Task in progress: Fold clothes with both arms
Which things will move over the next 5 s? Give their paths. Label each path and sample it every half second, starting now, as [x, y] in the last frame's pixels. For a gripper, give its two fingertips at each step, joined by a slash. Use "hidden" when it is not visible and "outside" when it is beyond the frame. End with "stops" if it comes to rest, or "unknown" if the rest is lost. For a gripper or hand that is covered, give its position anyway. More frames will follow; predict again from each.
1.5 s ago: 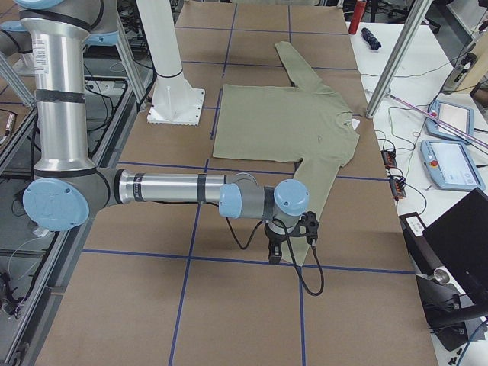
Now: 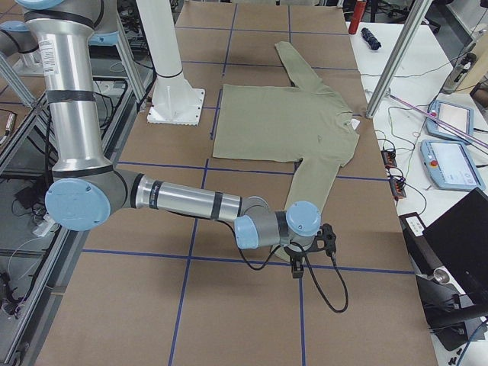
robot's right gripper: [291, 244]/[294, 270] [294, 241]/[300, 266] [291, 243]/[297, 266] [287, 245]/[292, 268] [285, 243]/[290, 266] [285, 245]/[289, 264] [284, 247]/[288, 266] [285, 247]/[289, 265] [286, 253]/[288, 261] [291, 252]/[292, 253] [314, 219]/[314, 220]

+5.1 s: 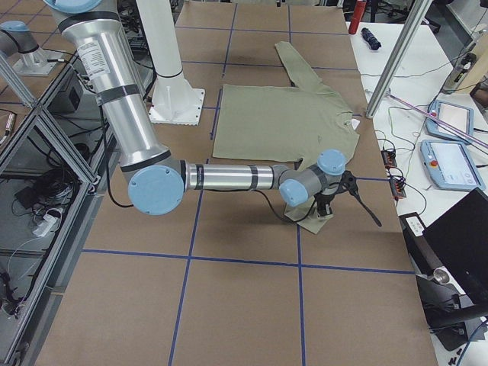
olive green long-sleeve shirt: [291, 133] [289, 128] [288, 123] [287, 121] stops
robot's left gripper: [281, 3]/[277, 7] [282, 2]/[277, 6] [282, 2]/[277, 6] [281, 2]/[277, 6] [281, 2]/[277, 6] [281, 2]/[277, 6] [282, 2]/[278, 6] [285, 7]/[283, 12] [281, 23]/[282, 29] [279, 33]/[282, 40] [280, 37]/[282, 44]
robot's right gripper: [319, 209]/[319, 210] [331, 154]/[331, 155] [329, 107]/[329, 108] [309, 90]/[309, 90] [300, 88]/[300, 88] [294, 81]/[295, 81] [286, 73]/[291, 82] [288, 75]/[291, 88] [295, 96]/[296, 109] [302, 110]/[306, 124] [302, 111]/[306, 125]

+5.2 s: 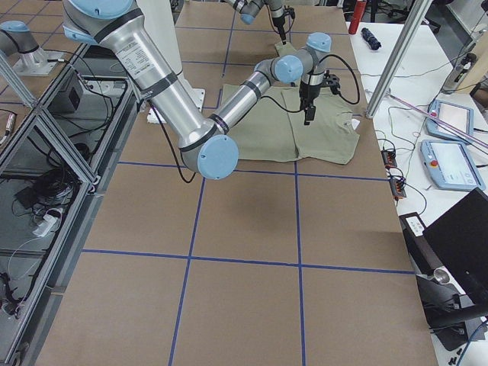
robot's left gripper: [280, 37]/[283, 44] [280, 39]/[283, 46] [280, 41]/[282, 48] [281, 44]/[282, 46] [283, 44]/[283, 44] [297, 48]/[297, 49] [311, 61]/[311, 61] [312, 80]/[312, 81] [303, 105]/[303, 105] [294, 123]/[294, 123] [287, 117]/[290, 121]
robot's right gripper: [302, 110]/[306, 125] [302, 111]/[306, 125] [302, 111]/[306, 125] [302, 110]/[306, 125] [303, 113]/[307, 127] [298, 130]/[302, 145] [291, 150]/[296, 167] [287, 160]/[291, 177] stops

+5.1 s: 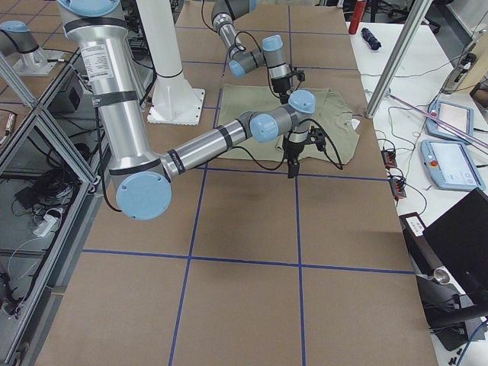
robot's left gripper: [286, 114]/[289, 119] [283, 87]/[282, 93] [274, 69]/[271, 77] [258, 59]/[255, 66] [253, 61]/[250, 67] stops
robot's right gripper: [286, 159]/[290, 177] [283, 154]/[286, 172] [266, 144]/[265, 161] [240, 133]/[237, 149] [224, 137]/[221, 151] [221, 147]/[217, 160] [217, 148]/[214, 161] [217, 150]/[214, 161] [216, 153]/[214, 161] [215, 156]/[215, 156] [216, 149]/[216, 150]

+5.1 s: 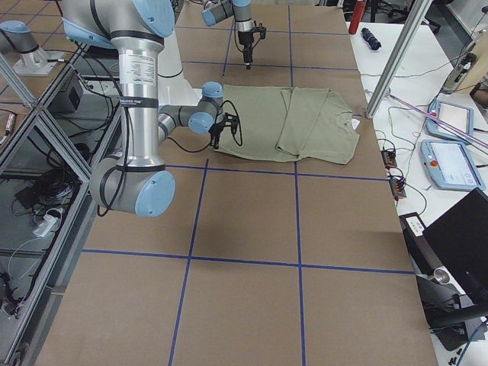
olive green long-sleeve shirt: [284, 124] [287, 124] [288, 124] [288, 124] [288, 124] [288, 124] [288, 124] [288, 124] [288, 123] [281, 119] [268, 114]
robot's left gripper: [249, 65]/[247, 71] [226, 79]/[226, 87] [225, 83]/[225, 92] [227, 82]/[228, 91] [227, 83]/[227, 91] [226, 83]/[226, 91] [226, 84]/[226, 91] [226, 87]/[226, 88] [225, 83]/[225, 83] [216, 68]/[216, 68] [198, 56]/[198, 57]
robot's right gripper: [217, 147]/[217, 148] [222, 145]/[222, 145] [225, 144]/[225, 144] [225, 143]/[225, 144] [226, 144]/[225, 144] [226, 144]/[226, 144] [226, 144]/[226, 145] [226, 144]/[226, 145] [227, 140]/[227, 140] [218, 125]/[218, 126] [196, 108]/[196, 109]

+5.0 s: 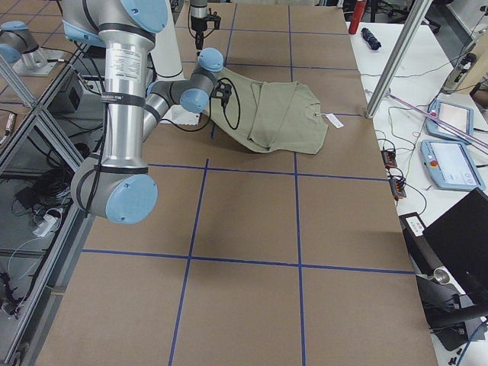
olive green long-sleeve shirt: [268, 114] [271, 115] [275, 116] [278, 115] [282, 114] [284, 114] [286, 114] stops
robot's left gripper: [199, 57]/[199, 57] [208, 59]/[208, 59] [234, 57]/[234, 57] [255, 60]/[255, 60] [280, 62]/[280, 62] [297, 67]/[297, 67] [301, 71]/[301, 71] [302, 73]/[303, 73] stops
robot's right gripper: [197, 109]/[197, 109] [208, 108]/[208, 108] [245, 119]/[245, 120] [283, 122]/[283, 123] [301, 120]/[301, 121] [316, 125]/[315, 126] [320, 130]/[319, 130] [320, 133]/[320, 134] [321, 134]/[321, 134] [319, 133]/[319, 134] [316, 133]/[314, 140]

